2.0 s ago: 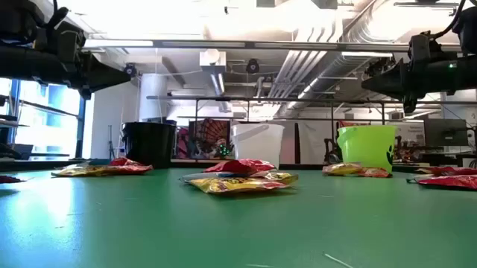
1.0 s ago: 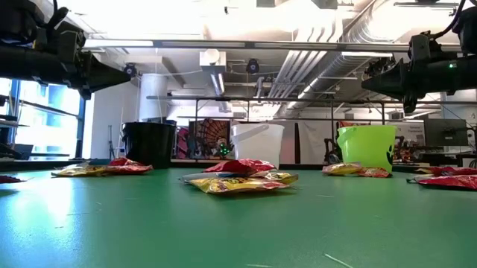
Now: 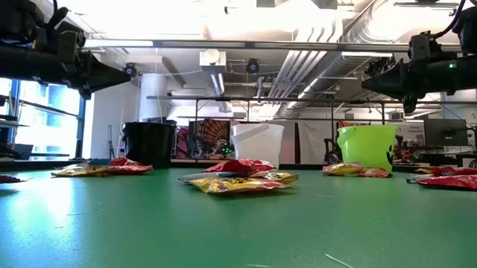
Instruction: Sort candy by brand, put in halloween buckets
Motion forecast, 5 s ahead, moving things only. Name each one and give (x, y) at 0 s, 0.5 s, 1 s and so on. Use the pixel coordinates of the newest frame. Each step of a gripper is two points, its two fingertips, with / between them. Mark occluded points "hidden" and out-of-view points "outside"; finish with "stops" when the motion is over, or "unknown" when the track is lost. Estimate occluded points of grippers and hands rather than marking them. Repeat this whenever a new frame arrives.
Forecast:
robot's right gripper: (361, 88)/(361, 88) (361, 88)/(361, 88) (361, 88)/(361, 88) (361, 88)/(361, 88) (362, 71)/(362, 71) (362, 76)/(362, 76) (362, 66)/(363, 72) (351, 64)/(352, 65) (332, 80)/(332, 81) (327, 101)/(328, 102) (327, 112)/(334, 118)

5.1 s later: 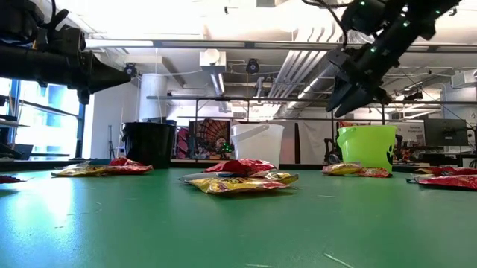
yellow candy packet: (342, 169) (342, 169) (342, 169) (342, 169) (342, 169) (342, 169) (342, 169) (335, 169) (329, 168) stops
robot's right gripper: (328, 113)/(336, 117) (331, 125)/(340, 125) (338, 135)/(346, 136) (342, 136)/(347, 137) (341, 149)/(348, 150) (346, 157)/(349, 159) (357, 163)/(359, 165) (349, 164)/(350, 165) (345, 160)/(345, 160) (334, 160)/(338, 160) (333, 157)/(335, 160)

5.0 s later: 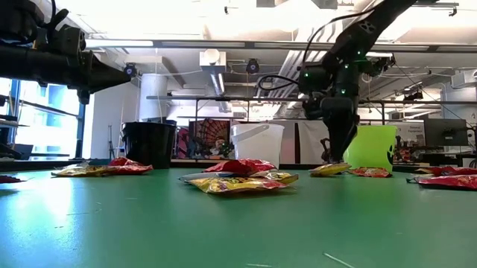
yellow candy packet: (330, 169) (330, 169) (332, 170) (318, 151) (275, 113) (249, 87) (248, 76) (246, 65) (244, 59) (242, 55) (240, 54)
robot's left gripper: (131, 80)/(131, 79) (131, 80)/(131, 80) (131, 80)/(131, 80) (131, 80)/(131, 80) (131, 80)/(131, 80) (131, 80)/(131, 80) (131, 78)/(131, 78) (130, 76)/(130, 76) (131, 78)/(131, 78) (131, 80)/(131, 80) (131, 58)/(131, 58)
robot's right gripper: (333, 157)/(336, 160) (336, 159)/(338, 162) (346, 174)/(347, 177) (334, 151)/(334, 151) (275, 103)/(275, 103) (263, 90)/(263, 90) (261, 69)/(261, 69) (259, 64)/(259, 64) (254, 56)/(254, 56) stops

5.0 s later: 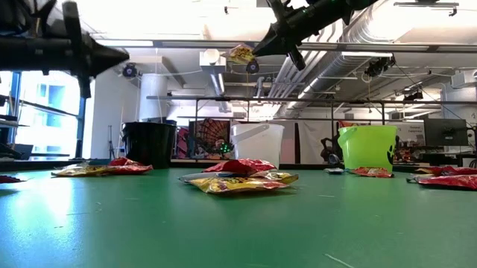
yellow candy packet: (240, 54) (240, 61) (256, 82) (261, 115) hidden hidden hidden hidden hidden hidden hidden
robot's left gripper: (130, 54)/(130, 54) (133, 55)/(133, 55) (132, 76)/(132, 76) (132, 76)/(132, 76) (132, 77)/(132, 77) (132, 77)/(132, 77) (133, 82)/(133, 82) (137, 91)/(137, 91) (145, 87)/(145, 87) (142, 120)/(142, 120) (121, 150)/(118, 153)
robot's right gripper: (253, 54)/(253, 54) (253, 61)/(253, 61) (270, 82)/(270, 82) (270, 111)/(270, 111) (264, 131)/(264, 131) (264, 139)/(268, 140) (251, 101)/(257, 103) (236, 81)/(236, 81) (216, 71)/(216, 71) (259, 62)/(259, 62) (275, 66)/(275, 66)

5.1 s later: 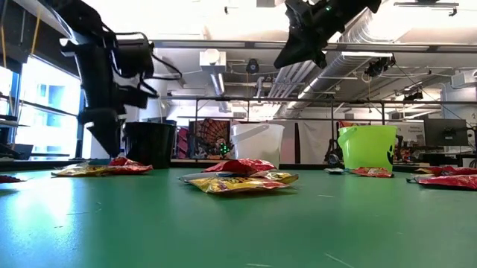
red candy packet: (124, 163) (146, 140) (167, 117) (188, 84) (208, 37) (222, 15) (231, 9) (234, 7) (240, 7) (303, 50) (357, 94)
robot's left gripper: (118, 154)/(116, 157) (108, 168)/(107, 171) (132, 147)/(132, 147) (194, 77)/(194, 77) (206, 31)/(206, 31) (207, 9)/(207, 9) (221, 11)/(221, 11) (225, 13)/(225, 12) (232, 29)/(229, 16) (233, 52)/(233, 40) (235, 44)/(234, 32)
robot's right gripper: (275, 66)/(275, 66) (275, 66)/(275, 66) (270, 59)/(270, 59) (259, 35)/(262, 46) (240, 15)/(241, 30) outside/(237, 6) outside outside outside (319, 53)/(319, 53) (355, 94)/(355, 94)

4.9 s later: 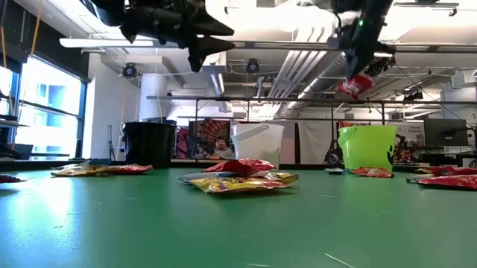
red candy packet: (355, 86) (365, 116) hidden hidden hidden hidden hidden hidden hidden hidden hidden
small silvery candy bar: (335, 171) (335, 171) (335, 171) (335, 171) (335, 171) (335, 171) (335, 171) (335, 171) (337, 171) (333, 169) (326, 162)
robot's left gripper: (235, 46)/(234, 34) (233, 30)/(232, 18) (230, 44)/(229, 33) (227, 53)/(227, 43) (212, 80)/(213, 71) (210, 91)/(212, 84) stops
robot's right gripper: (351, 83)/(351, 83) (358, 115)/(358, 115) (355, 133)/(355, 133) (361, 138)/(364, 138) (356, 103)/(365, 102) (334, 78)/(346, 81) (330, 134)/(347, 140) (323, 161)/(345, 164) (329, 174)/(344, 175) (332, 170)/(337, 170) (323, 147)/(323, 147)

